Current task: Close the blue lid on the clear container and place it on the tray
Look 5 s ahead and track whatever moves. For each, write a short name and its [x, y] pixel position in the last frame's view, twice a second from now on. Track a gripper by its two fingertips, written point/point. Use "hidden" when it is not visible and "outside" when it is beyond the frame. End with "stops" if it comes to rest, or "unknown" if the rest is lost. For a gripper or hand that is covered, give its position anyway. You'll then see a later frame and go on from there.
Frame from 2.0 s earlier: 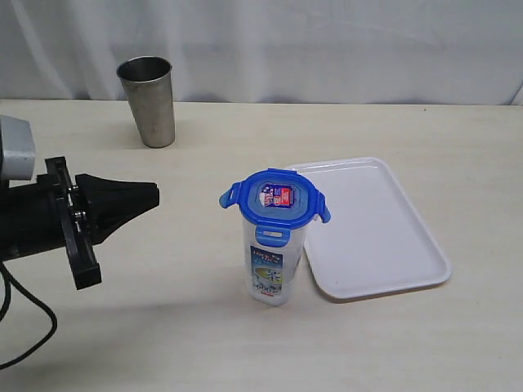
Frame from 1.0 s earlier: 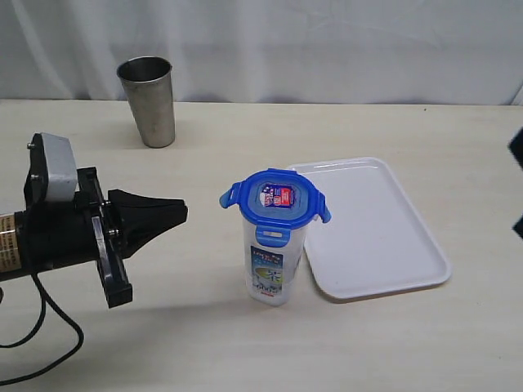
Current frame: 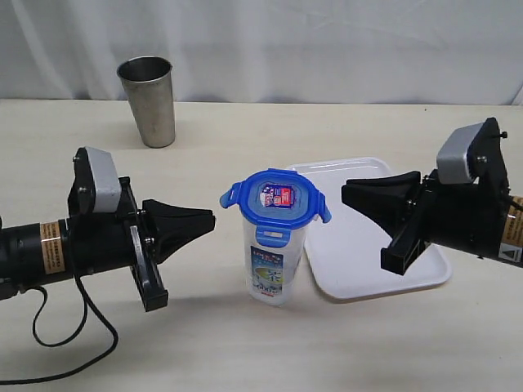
robot's left gripper: [214, 221]/[214, 221] [242, 216]/[242, 216] [240, 220]/[240, 220] [241, 222]/[241, 222] [241, 223]/[241, 223] [241, 223]/[241, 223] [240, 224]/[240, 224] [240, 225]/[240, 225] [240, 225]/[240, 225] [236, 232]/[237, 234] [223, 215]/[247, 276]
robot's right gripper: [342, 191]/[344, 189] [347, 183]/[349, 181] [338, 196]/[340, 194] [332, 198]/[334, 196] [324, 208]/[326, 205] [323, 210]/[325, 208] [346, 176]/[348, 174] [288, 187]/[291, 184] [269, 192]/[271, 190] [270, 197]/[272, 194] [269, 197]/[272, 195]

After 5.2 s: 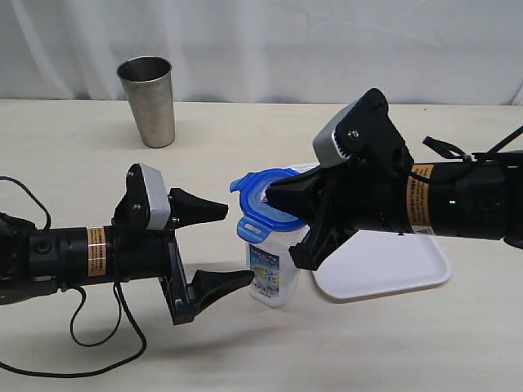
clear container with blue lid: [276, 232] [276, 232] [276, 232] [276, 232] [276, 232] [272, 226] [248, 197] [238, 185] stops
robot's left gripper: [228, 214]/[252, 275] [239, 194]/[261, 257] [255, 213]/[272, 275] [278, 219]/[293, 281] [281, 213]/[299, 274] [285, 221]/[299, 271] [251, 191]/[274, 229] [238, 181]/[265, 215] stops
robot's right gripper: [269, 197]/[272, 195] [269, 197]/[272, 195] [269, 198]/[272, 195] [270, 198]/[272, 195] [270, 198]/[272, 195] [274, 194]/[276, 191] [306, 132]/[332, 127] [281, 112]/[305, 120] [309, 112]/[330, 119] [423, 118]/[451, 117] [330, 142]/[355, 147]

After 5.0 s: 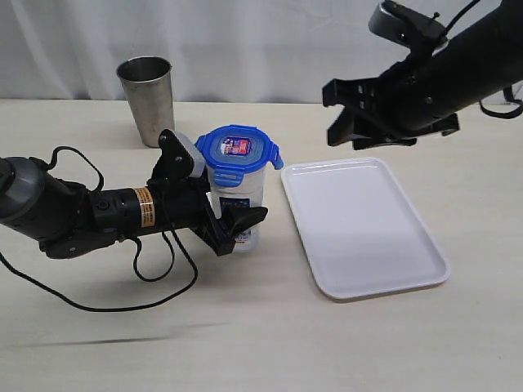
robot's right gripper: [330, 142]/[355, 147] [276, 137]/[301, 151] [254, 147]/[278, 161] [248, 150]/[272, 164] [247, 151]/[264, 162] [245, 155]/[262, 166] [241, 160]/[256, 171] [238, 157]/[261, 171] [249, 151]/[283, 162] [252, 116]/[275, 105] [235, 174]/[248, 140]

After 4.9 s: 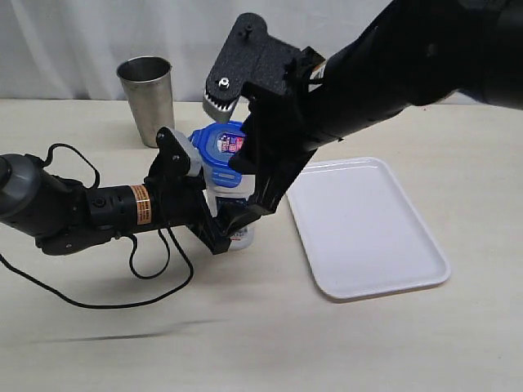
clear container with blue lid: [231, 181] [231, 181] [231, 181] [230, 181] [230, 181] [230, 181] [231, 182] [234, 184] [243, 193] [251, 209] [248, 219]
robot's left gripper: [237, 180]/[262, 214] [237, 180]/[262, 214] [236, 180]/[262, 214] [236, 181]/[262, 214] [236, 180]/[262, 213] [235, 180]/[261, 212] [235, 180]/[262, 212] [238, 181]/[263, 216] [252, 184]/[269, 231] [272, 210]/[273, 267] [267, 208]/[268, 265]
robot's right gripper: [233, 168]/[246, 134] [231, 186]/[244, 149] [226, 188]/[237, 151] [219, 192]/[221, 160] [230, 195]/[229, 166] [231, 195]/[228, 167] [232, 191]/[230, 165] [246, 195]/[252, 154] [255, 120]/[280, 91] [261, 168]/[280, 154] [259, 199]/[279, 181]

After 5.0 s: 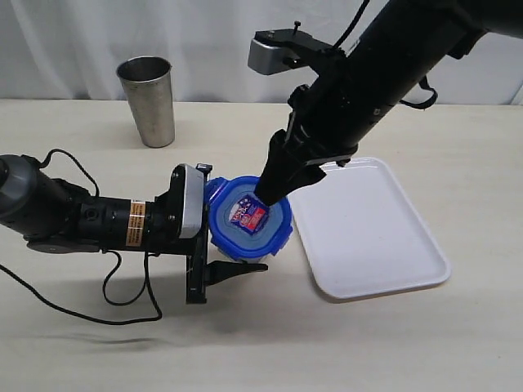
clear container with blue lid: [248, 219] [245, 219] [239, 219] [243, 212] [247, 205] [247, 197] [241, 187] [232, 182] [230, 183] [227, 185] [228, 189]
robot's left gripper: [267, 208]/[268, 265] [267, 208]/[268, 266] [265, 208]/[266, 265] [264, 210]/[265, 267] [256, 198]/[267, 247] [262, 190]/[273, 240] [251, 177]/[271, 216] [238, 174]/[263, 207] [236, 174]/[262, 207] [238, 182]/[261, 216] [238, 181]/[261, 215]
robot's right gripper: [259, 199]/[279, 181] [258, 205]/[275, 184] [258, 213]/[269, 201] [255, 217]/[265, 208] [265, 160]/[288, 146] [271, 177]/[298, 169] [262, 170]/[288, 163] [248, 159]/[274, 163] [239, 144]/[263, 150] [232, 158]/[259, 166] [235, 159]/[257, 165]

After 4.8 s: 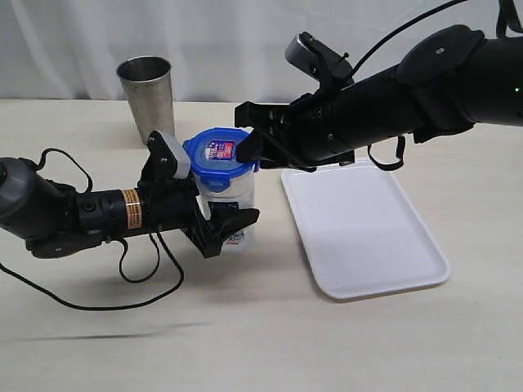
clear container with blue lid: [224, 186] [235, 192] [245, 199] [251, 210] [251, 223] [252, 229] [253, 239] [253, 242] [253, 245] stops
robot's left gripper: [238, 181]/[261, 215] [239, 183]/[262, 219] [246, 190]/[265, 232] [259, 201]/[267, 254] [265, 213]/[267, 269] [266, 215]/[266, 272] [266, 221]/[264, 279] stops
robot's right gripper: [233, 157]/[255, 164] [251, 163]/[272, 165] [282, 172]/[300, 170] [272, 173]/[280, 144] [242, 177]/[228, 136] [249, 219]/[231, 184] [267, 237]/[247, 203] [264, 240]/[244, 206] [264, 245]/[245, 220] [265, 245]/[246, 221] [272, 239]/[253, 218]

